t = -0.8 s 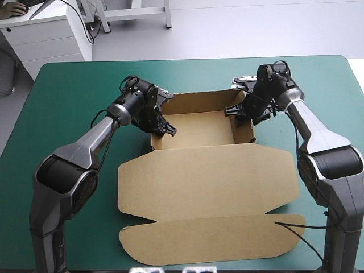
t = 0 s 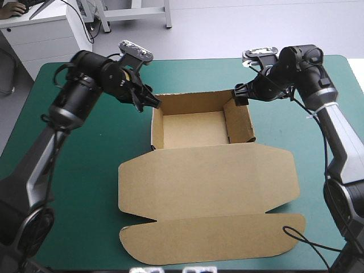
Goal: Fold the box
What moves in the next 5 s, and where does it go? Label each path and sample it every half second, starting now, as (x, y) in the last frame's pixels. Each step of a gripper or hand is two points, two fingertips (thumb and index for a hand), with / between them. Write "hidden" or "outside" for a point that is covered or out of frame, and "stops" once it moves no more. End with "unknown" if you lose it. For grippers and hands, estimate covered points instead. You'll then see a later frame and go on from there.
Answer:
brown cardboard box with lid: (209, 181) (209, 181) (209, 181) (209, 180) (210, 179) (214, 177) (258, 155) (286, 148) (297, 149) stops
left gripper: (149, 90)/(151, 100) (100, 107)/(95, 115) (87, 182)/(83, 190) (88, 202)/(84, 208) (89, 217)/(85, 224) (89, 217)/(85, 224) (89, 217)/(85, 224) (90, 216)/(86, 222) (91, 214)/(87, 221) (92, 212)/(88, 219) (97, 205)/(93, 212)
right gripper: (238, 104)/(246, 103) (239, 102)/(247, 102) (239, 103)/(247, 102) (238, 116)/(249, 114) (238, 127)/(250, 124) (244, 124)/(248, 123) (302, 114)/(306, 113) (337, 110)/(346, 111) (349, 101)/(363, 103) (346, 75)/(361, 79) (307, 100)/(322, 102)

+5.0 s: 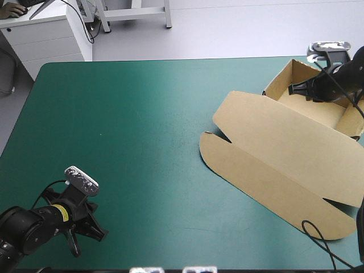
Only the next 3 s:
left gripper: (97, 205)/(93, 212) (103, 204)/(99, 212) (107, 203)/(102, 211) (106, 210)/(101, 218) (104, 214)/(100, 222) stops
right gripper: (307, 100)/(321, 101) (311, 125)/(326, 125) (319, 172)/(337, 173) (306, 201)/(325, 202) (298, 212)/(317, 212) (296, 214)/(314, 214) (296, 214)/(314, 214)
human hand: (19, 16)/(24, 13) (18, 15)/(24, 12) (16, 9)/(20, 4) outside outside outside outside

